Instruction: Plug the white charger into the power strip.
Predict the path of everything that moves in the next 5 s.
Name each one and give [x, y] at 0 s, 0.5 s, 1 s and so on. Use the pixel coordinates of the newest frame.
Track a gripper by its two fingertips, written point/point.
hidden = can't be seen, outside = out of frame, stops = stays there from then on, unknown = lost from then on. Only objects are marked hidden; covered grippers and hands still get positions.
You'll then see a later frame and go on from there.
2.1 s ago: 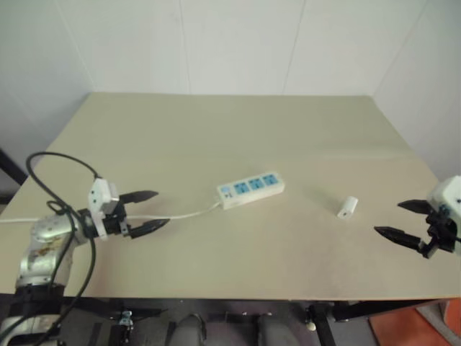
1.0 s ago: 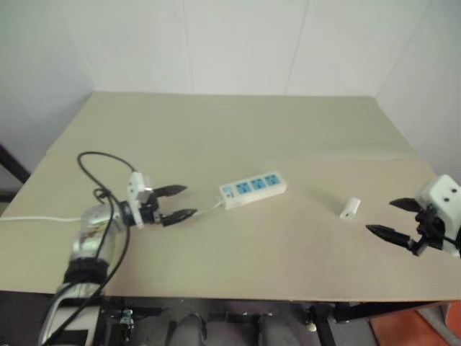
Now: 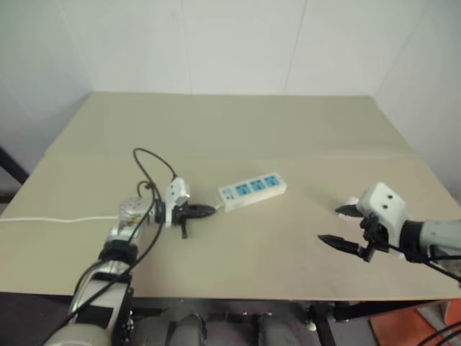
white power strip with blue sockets: [251, 190] [251, 190] [251, 190] [251, 190] [251, 190] [253, 193] [256, 209] [255, 220] stops
left gripper: [215, 209]/[216, 211] [211, 200]/[214, 210] [205, 183]/[212, 201] [215, 183]/[225, 205] [222, 186]/[233, 207] [225, 190]/[236, 210] [226, 201]/[233, 225] [229, 208]/[232, 236] [232, 208]/[237, 233] [231, 209]/[235, 232] [228, 209]/[233, 234]
right gripper: [334, 210]/[318, 236] [331, 210]/[314, 236] [328, 211]/[312, 237] [332, 215]/[315, 240] [336, 217]/[318, 242] [340, 215]/[321, 240] [338, 214]/[319, 239] [336, 215]/[317, 239] [337, 216]/[318, 240] [342, 200]/[333, 230] [339, 196]/[353, 220]

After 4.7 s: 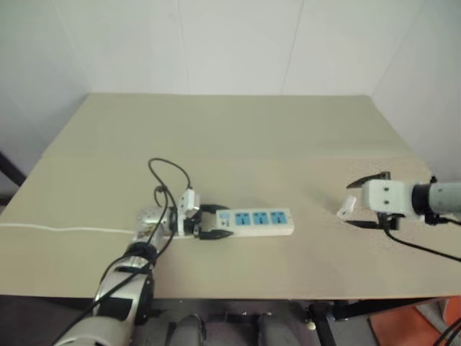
white charger: [349, 208] [344, 206] [341, 206] [340, 205] [339, 205] [325, 190] [289, 181] [256, 200] [243, 210] stops
right gripper: [346, 187]/[345, 221] [334, 203]/[358, 218] [323, 210]/[355, 219] [318, 206]/[351, 216] [324, 207]/[347, 214] [316, 190]/[324, 198] [285, 171]/[279, 183] [253, 187]/[246, 198] [239, 196]/[233, 208] [237, 198]/[232, 210] [236, 199]/[232, 211]

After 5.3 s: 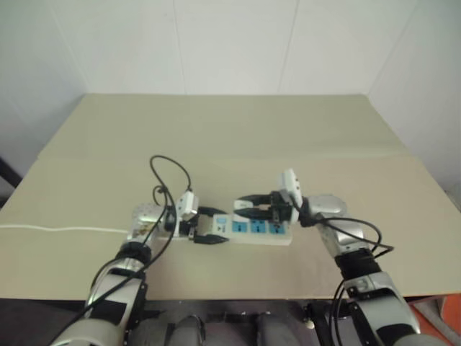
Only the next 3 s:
left gripper: [228, 214]/[230, 239] [229, 214]/[230, 240] [228, 215]/[230, 240] [228, 215]/[229, 241] [226, 216]/[227, 244] [201, 215]/[200, 246] [176, 215]/[174, 248]
right gripper: [238, 198]/[233, 211] [237, 202]/[233, 215] [237, 203]/[232, 221] [235, 205]/[231, 229] [234, 205]/[231, 234] [287, 210]/[285, 241] [339, 214]/[338, 249]

